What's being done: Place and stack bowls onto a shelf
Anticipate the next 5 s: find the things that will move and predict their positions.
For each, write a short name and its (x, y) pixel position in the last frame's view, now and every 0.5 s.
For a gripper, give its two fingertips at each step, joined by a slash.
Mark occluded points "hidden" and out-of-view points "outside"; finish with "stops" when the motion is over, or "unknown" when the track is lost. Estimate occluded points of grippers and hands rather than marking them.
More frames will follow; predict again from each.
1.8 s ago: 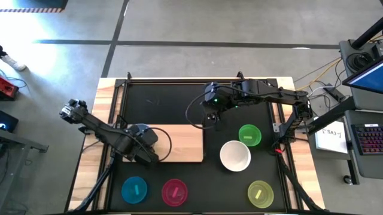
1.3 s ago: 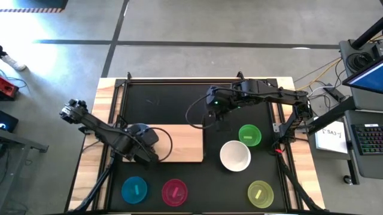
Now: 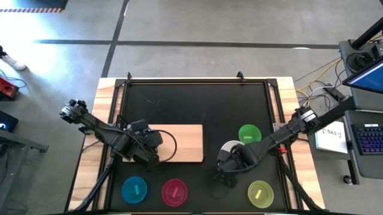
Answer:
white bowl: (235, 156) (235, 156) (236, 155) (232, 158) (220, 151) (207, 138) (200, 125) (194, 128) (190, 128) (188, 129) (186, 131)
left gripper: (144, 139)/(150, 148) (144, 139)/(150, 148) (145, 139)/(151, 148) (151, 138)/(154, 149) (163, 138)/(164, 151) (176, 130)/(177, 139) (174, 131)/(175, 142) (178, 137)/(177, 148) (184, 139)/(181, 148) (183, 140)/(182, 146) (181, 144)/(181, 146)
right gripper: (224, 158)/(229, 171) (229, 163)/(228, 171) (231, 165)/(229, 169) (232, 168)/(231, 171) (226, 162)/(227, 165) (215, 149)/(215, 152) (208, 137)/(209, 139) (202, 139)/(203, 142) (200, 138)/(201, 140) (199, 138)/(200, 141) (194, 135)/(198, 144)

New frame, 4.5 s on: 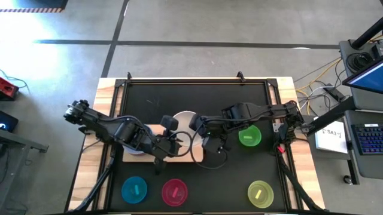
white bowl: (188, 129) (186, 131) (172, 127) (158, 123) (144, 119) (135, 128) (136, 136) stops
left gripper: (183, 140)/(182, 146) (181, 144)/(181, 146) (171, 140)/(171, 142) (160, 135)/(161, 138) (150, 131)/(151, 133) (143, 139)/(145, 141) (144, 146)/(146, 148) (143, 144)/(150, 151) (147, 139)/(154, 148) (151, 135)/(157, 145) (151, 135)/(158, 145)
right gripper: (199, 138)/(200, 141) (194, 135)/(198, 144) (202, 127)/(205, 137) (209, 118)/(213, 129) (217, 110)/(220, 122) (218, 113)/(221, 125) (223, 117)/(227, 129) (236, 127)/(239, 139) (242, 133)/(241, 143) (245, 137)/(241, 145) (244, 139)/(242, 143)

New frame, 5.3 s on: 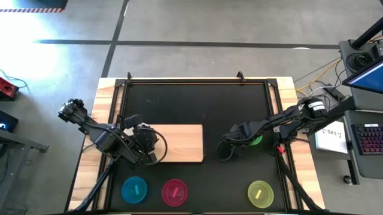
green plastic bowl: (251, 134) (242, 124) (224, 118) (202, 124) (196, 134) (192, 138) (190, 140) (188, 138) (185, 135) (183, 131) (182, 136)
left gripper: (151, 135)/(158, 145) (152, 135)/(158, 145) (159, 135)/(164, 144) (173, 134)/(174, 143) (178, 135)/(178, 144) (183, 137)/(182, 146) (185, 142)/(184, 146) (183, 142)/(182, 145) (180, 140)/(180, 143) (177, 139)/(178, 142) (178, 143)/(179, 146)
right gripper: (244, 140)/(242, 142) (238, 130)/(237, 133) (225, 125)/(225, 128) (208, 131)/(208, 134) (202, 140)/(203, 143) (200, 143)/(200, 146) (198, 144)/(199, 147) (202, 137)/(205, 142) (208, 127)/(212, 136) (213, 118)/(218, 129) (214, 126)/(220, 137)

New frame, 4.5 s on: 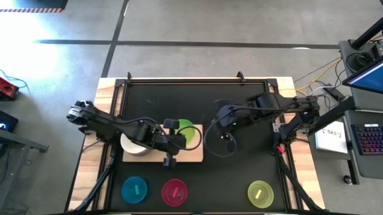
green plastic bowl: (183, 131) (182, 136) (181, 141) stops
yellow plastic bowl: (260, 194) (260, 194) (260, 194) (260, 194) (260, 194) (260, 194) hidden (255, 187) (235, 194) (211, 200) (204, 204)
left gripper: (177, 139)/(178, 142) (178, 143)/(179, 146) (179, 148)/(179, 151) (180, 149)/(180, 154) (181, 148)/(181, 156) (182, 149)/(181, 159) (182, 152)/(181, 162) (183, 156)/(180, 165) (185, 169)/(181, 178) (188, 182)/(182, 191) (194, 193)/(188, 203)
right gripper: (213, 118)/(218, 129) (214, 126)/(220, 137) (216, 133)/(222, 145) (224, 148)/(230, 160) (236, 169)/(240, 181) (248, 190)/(247, 201) (251, 196)/(248, 201) (250, 194)/(248, 197) (236, 199)/(235, 202) (219, 204)/(220, 207) (216, 207)/(216, 210)

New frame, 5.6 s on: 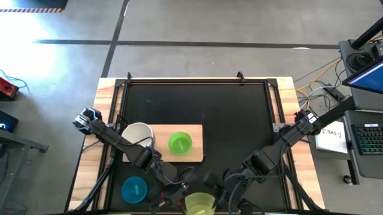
yellow plastic bowl: (200, 206) (194, 183) (189, 159) (184, 144) (179, 141) stops
left gripper: (189, 207)/(187, 209) (186, 186)/(185, 188) (183, 165)/(183, 168) (180, 151)/(181, 154) (177, 148)/(178, 152) (178, 150)/(178, 157) (176, 159)/(175, 169) (159, 176)/(159, 187) (144, 190)/(146, 201) (140, 192)/(144, 201) (140, 196)/(143, 199)
right gripper: (211, 204)/(214, 213) (217, 183)/(221, 193) (224, 162)/(228, 172) (228, 149)/(232, 160) (228, 150)/(233, 161) (228, 150)/(233, 160) (228, 149)/(233, 160) (227, 150)/(232, 161) (226, 150)/(232, 161) (228, 156)/(232, 163) (230, 160)/(233, 164)

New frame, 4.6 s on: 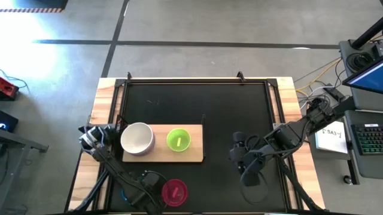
blue plastic bowl: (134, 190) (134, 190) (143, 183) (151, 177) (162, 159) (173, 138) (176, 135) (176, 137) stops
left gripper: (139, 193)/(144, 201) (141, 196)/(143, 199) (149, 190)/(151, 192) (157, 183)/(160, 186) (168, 166)/(170, 169) (179, 146)/(181, 149) (181, 143)/(183, 146) (181, 145)/(184, 147) (179, 155)/(181, 159) (176, 171)/(177, 178) (173, 188)/(173, 197)

